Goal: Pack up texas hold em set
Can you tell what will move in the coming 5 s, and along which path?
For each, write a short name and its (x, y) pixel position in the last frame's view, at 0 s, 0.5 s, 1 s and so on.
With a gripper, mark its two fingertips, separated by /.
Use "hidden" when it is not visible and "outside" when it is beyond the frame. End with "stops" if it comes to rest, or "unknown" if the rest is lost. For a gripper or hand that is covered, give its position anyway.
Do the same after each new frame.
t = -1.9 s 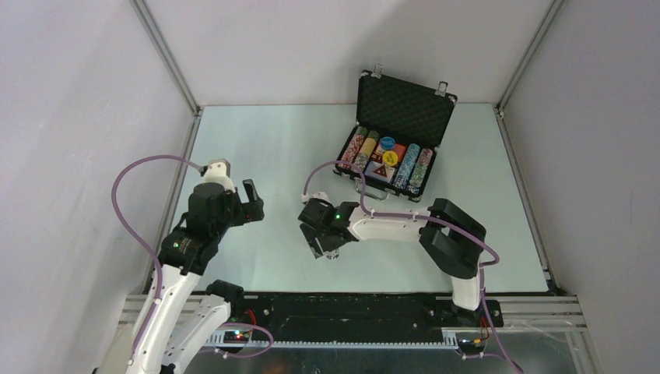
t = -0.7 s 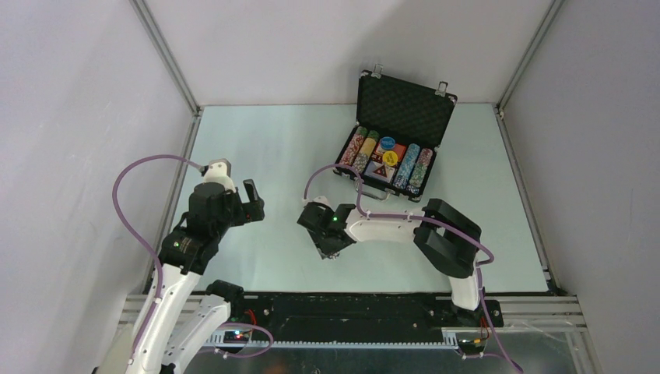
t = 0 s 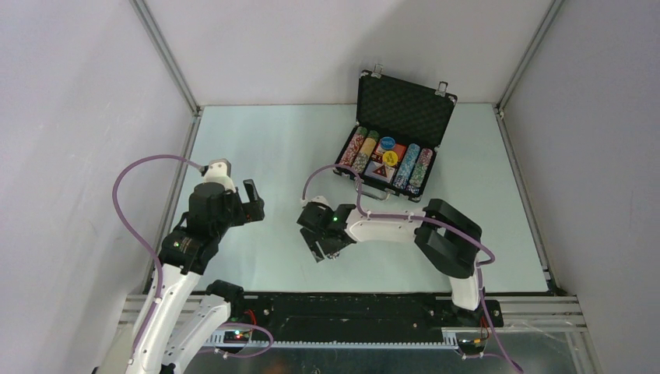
robot's right gripper: (322, 254)/(343, 242) (327, 220)/(345, 200) (351, 239)/(345, 210) (347, 263)/(333, 238) (339, 260)/(326, 235) (340, 262)/(326, 238) (338, 264)/(325, 240) (337, 261)/(326, 241) (335, 258)/(328, 245) (335, 258)/(328, 245) (335, 263)/(324, 240)

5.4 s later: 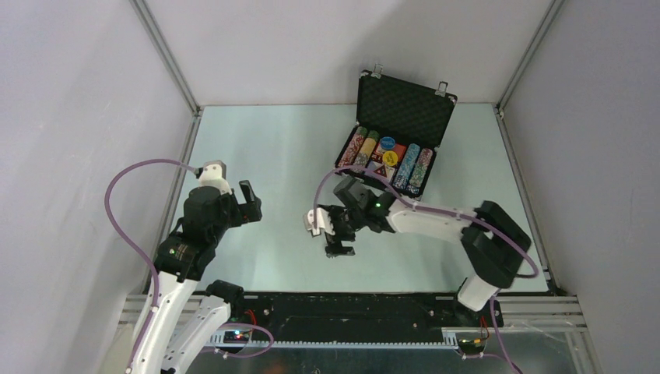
robot's right gripper: (329, 255)/(322, 228) (333, 207)/(352, 182) (361, 187)/(387, 181) (346, 216)/(374, 211) (314, 241)/(342, 233) (321, 250)/(346, 242) (323, 253)/(344, 246) (325, 254)/(341, 248) (326, 254)/(338, 250) stops

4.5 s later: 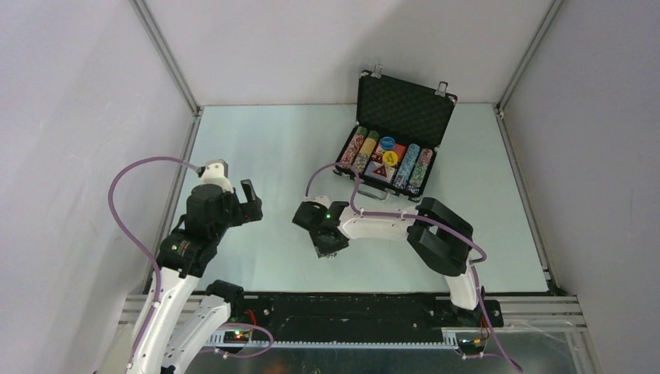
robot's left gripper: (228, 205)/(259, 200) (230, 206)/(260, 200) (231, 204)/(258, 191) (266, 206)/(283, 193) (302, 211)/(309, 201) (323, 225)/(328, 217) (338, 235)/(341, 228) (345, 241)/(348, 235) (348, 241)/(350, 236) stops
robot's right gripper: (325, 253)/(337, 249) (324, 251)/(335, 246) (329, 242)/(340, 237) (352, 238)/(364, 232) (361, 248)/(371, 239) (358, 248)/(367, 237) (351, 245)/(360, 234) stops

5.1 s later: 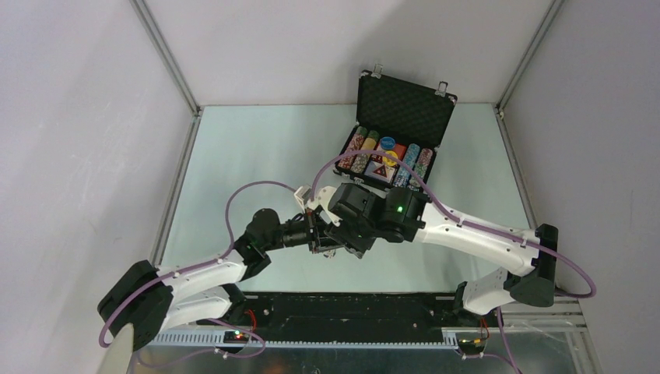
white poker chip: hidden hidden hidden (344, 222) (343, 223) (352, 220) (405, 191) (415, 187) (415, 184) hidden hidden
robot's left gripper: (352, 241)/(352, 241) (352, 237)/(352, 237) (344, 224)/(344, 224) (343, 223)/(343, 223) (343, 226)/(343, 226) (345, 225)/(342, 227) (335, 222)/(339, 223) (285, 196)/(309, 201) (269, 200)/(295, 205) stops
robot's right gripper: (350, 248)/(357, 236) (347, 238)/(367, 219) (358, 230)/(370, 227) (348, 229)/(356, 226) (345, 226)/(348, 225) (348, 224)/(348, 224) (411, 192)/(411, 192) (422, 182)/(422, 182) (417, 172)/(417, 172) (407, 181)/(407, 181) (408, 187)/(408, 187)

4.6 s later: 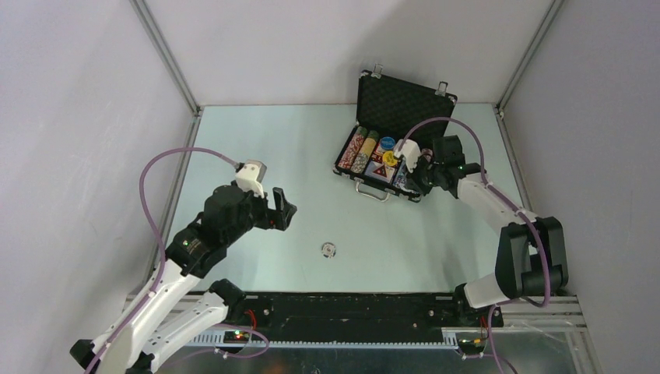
robot's right gripper: (407, 184)/(407, 184) (409, 187)/(409, 187) (411, 184)/(411, 184) (412, 181)/(412, 181) (422, 175)/(422, 175) (417, 167)/(417, 167) (413, 183)/(413, 183) (416, 185)/(416, 185) (415, 186)/(415, 186) stops

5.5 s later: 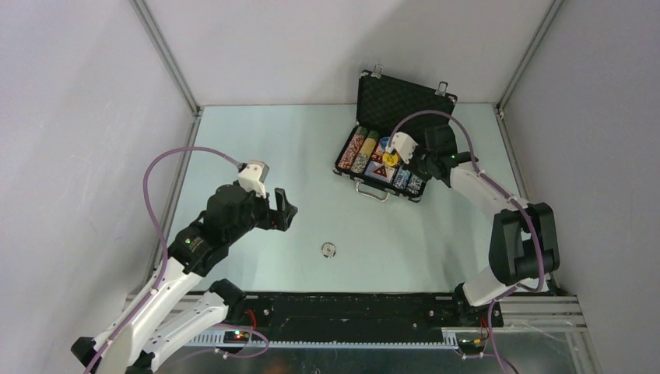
robot's left gripper: (269, 202)/(295, 207) (266, 201)/(293, 206) (242, 200)/(274, 199) (236, 200)/(269, 198) (237, 201)/(269, 199) (237, 201)/(269, 199) (237, 201)/(269, 199) (237, 201)/(269, 199) (259, 205)/(288, 202) (277, 214)/(295, 202) (298, 205)/(305, 196)
robot's right gripper: (413, 171)/(415, 167) (385, 160)/(394, 151) (344, 212)/(364, 204) (323, 237)/(342, 232) (317, 248)/(336, 242) (321, 251)/(337, 246) (324, 249)/(335, 246) (323, 246)/(334, 243) (326, 238)/(337, 233) (343, 228)/(353, 222) (338, 232)/(347, 224)

